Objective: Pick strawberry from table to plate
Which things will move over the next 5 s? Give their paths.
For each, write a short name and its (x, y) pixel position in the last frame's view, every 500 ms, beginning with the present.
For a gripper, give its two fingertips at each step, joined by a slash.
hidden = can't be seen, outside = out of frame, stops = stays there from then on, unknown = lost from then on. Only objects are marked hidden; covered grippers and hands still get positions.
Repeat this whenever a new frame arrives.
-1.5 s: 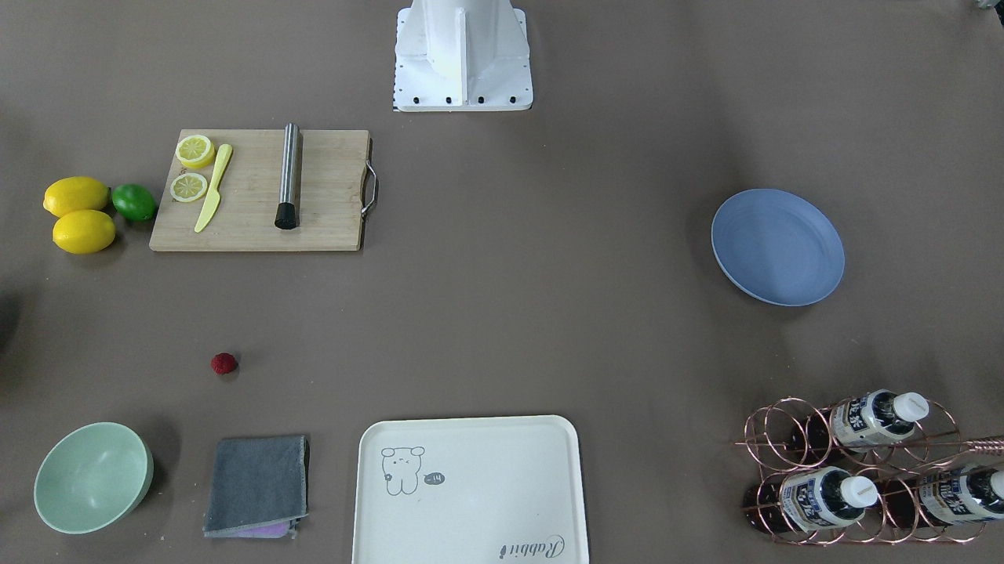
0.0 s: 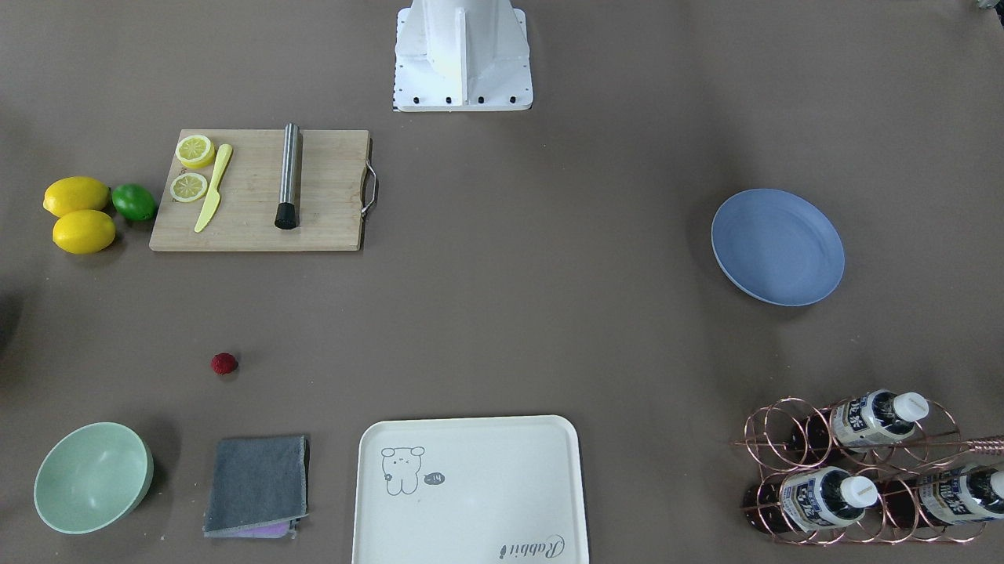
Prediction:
blue plate: (778, 246) (778, 246) (778, 246) (778, 246) (778, 246) (778, 246) (778, 246) (778, 246) (762, 251) (725, 258) (650, 270)
robot's left gripper: outside outside outside outside outside (953, 283)/(906, 273) (892, 285)/(848, 275) (851, 279)/(813, 269) (825, 275)/(811, 270) (797, 267)/(794, 266) (730, 278)/(728, 277)

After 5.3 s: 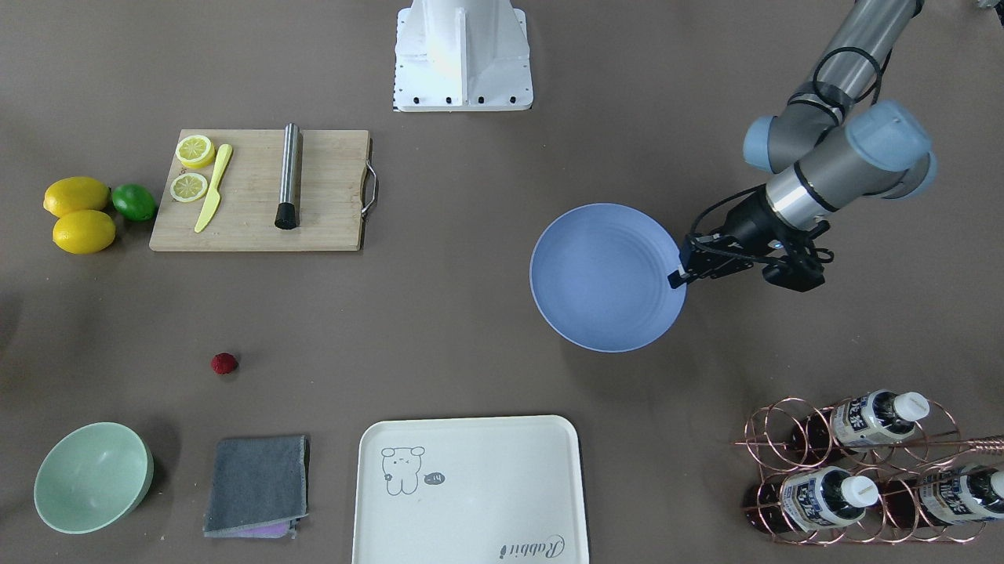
blue plate: (607, 277) (529, 286) (458, 295) (456, 301) stops
robot's left gripper: (672, 285)/(670, 284) (558, 284)/(556, 283) (526, 299)/(524, 299) (542, 303)/(516, 298) (684, 308)/(632, 297) (892, 287)/(831, 268) (1001, 265)/(936, 244) outside/(943, 238) outside/(953, 236) stops
robot's right gripper: outside outside outside outside (7, 283)/outside (73, 304)/(0, 308) (130, 319)/(63, 320) (205, 351)/(145, 349) (245, 366)/(189, 364) (250, 363)/(200, 362) (243, 366)/(205, 365)

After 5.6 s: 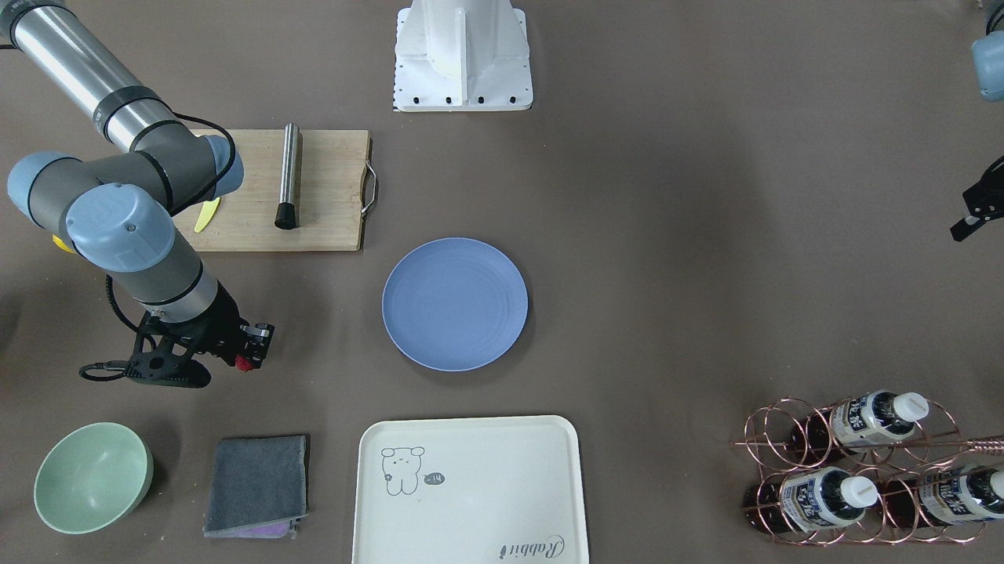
red strawberry: (245, 360) (321, 338) (397, 316) (421, 305) (435, 296) (446, 291) stops
robot's left gripper: outside/(958, 237) outside/(981, 239) outside outside outside outside outside outside outside stops
robot's right gripper: (257, 364)/(236, 362) (330, 351)/(309, 349) (413, 322)/(393, 319) (447, 300)/(427, 298) (454, 296)/(435, 294) (457, 294)/(437, 293) (470, 295)/(422, 290) (447, 312)/(391, 305) (295, 318)/(230, 312) (92, 306)/(14, 307) outside

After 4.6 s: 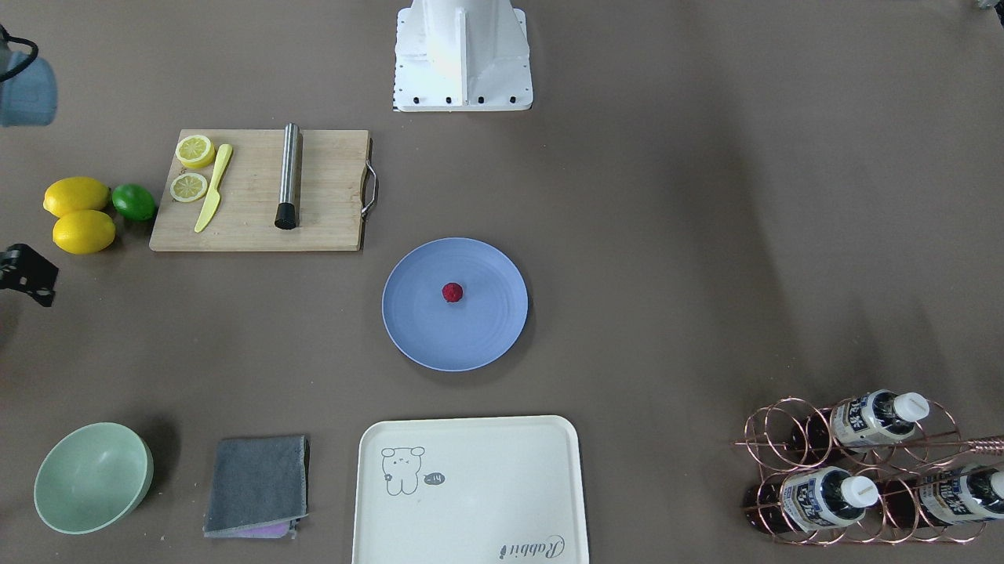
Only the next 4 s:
robot's right gripper: (52, 301)/outside outside outside outside outside stops

